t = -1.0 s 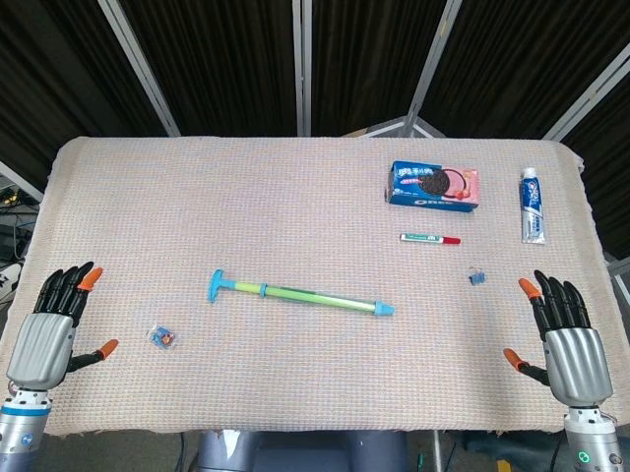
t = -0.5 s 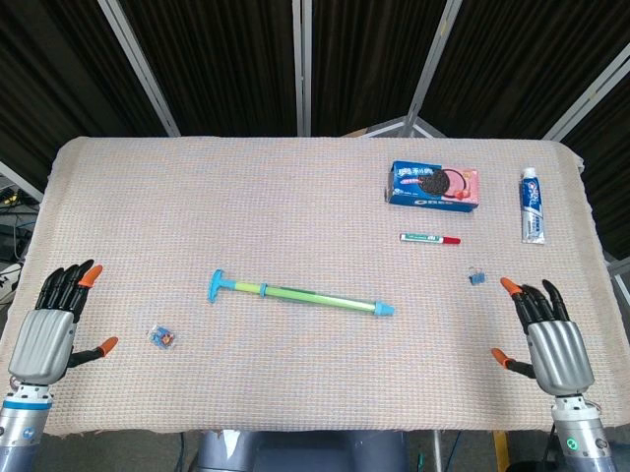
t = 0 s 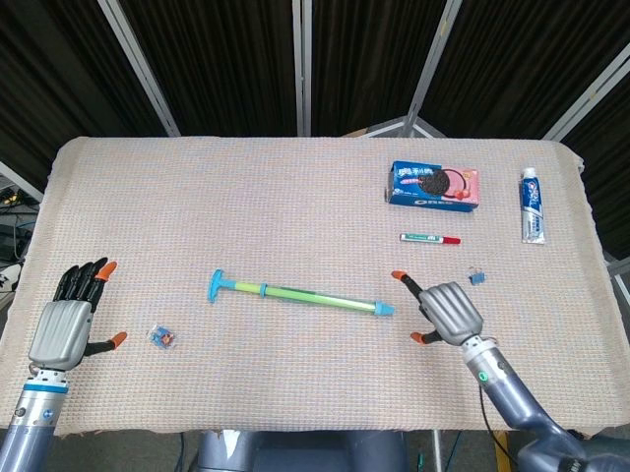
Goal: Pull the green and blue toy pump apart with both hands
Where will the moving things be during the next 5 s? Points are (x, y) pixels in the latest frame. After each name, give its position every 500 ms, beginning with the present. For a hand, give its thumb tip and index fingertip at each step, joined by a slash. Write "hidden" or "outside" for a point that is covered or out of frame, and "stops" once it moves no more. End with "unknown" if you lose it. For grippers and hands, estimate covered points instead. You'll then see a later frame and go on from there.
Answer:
left robot hand: (126, 333)/(116, 263) (127, 328)/(117, 259) (127, 329)/(116, 259) (129, 329)/(120, 259) (157, 312)/(159, 244) (214, 304)/(226, 267) (238, 308)/(248, 287) (240, 305)/(248, 291) (239, 303)/(244, 292) (233, 297)/(236, 287) (221, 290)/(222, 280)
right robot hand: (411, 334)/(392, 273) (357, 324)/(345, 290) (353, 317)/(343, 292) (351, 314)/(343, 298) (354, 314)/(347, 299) (355, 312)/(350, 298) (355, 311)/(350, 297) (354, 311)/(349, 297) (352, 310)/(348, 296) (358, 305)/(354, 291) (372, 298)/(369, 284)

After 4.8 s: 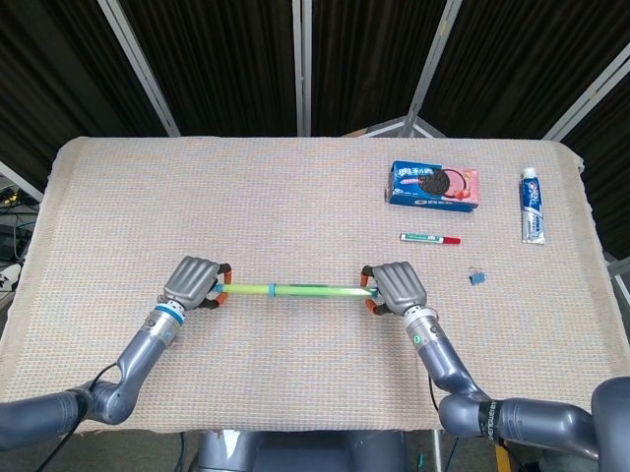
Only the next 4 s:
green and blue toy pump: (298, 290) (298, 284) (298, 275) (299, 272) (303, 269) (307, 266) (311, 273) stops
left robot hand: (226, 293)/(227, 283) (212, 286)/(214, 276) (196, 279)/(197, 270) (187, 277)/(188, 267) (182, 275)/(182, 265) (179, 273)/(180, 264) (179, 286)/(183, 262) (167, 273)/(167, 209) (120, 304)/(105, 232)
right robot hand: (367, 300)/(363, 286) (380, 294)/(376, 280) (399, 284)/(396, 270) (414, 279)/(411, 265) (428, 276)/(425, 262) (436, 272)/(434, 259) (439, 279)/(432, 246) (454, 284)/(451, 217) (522, 317)/(542, 247)

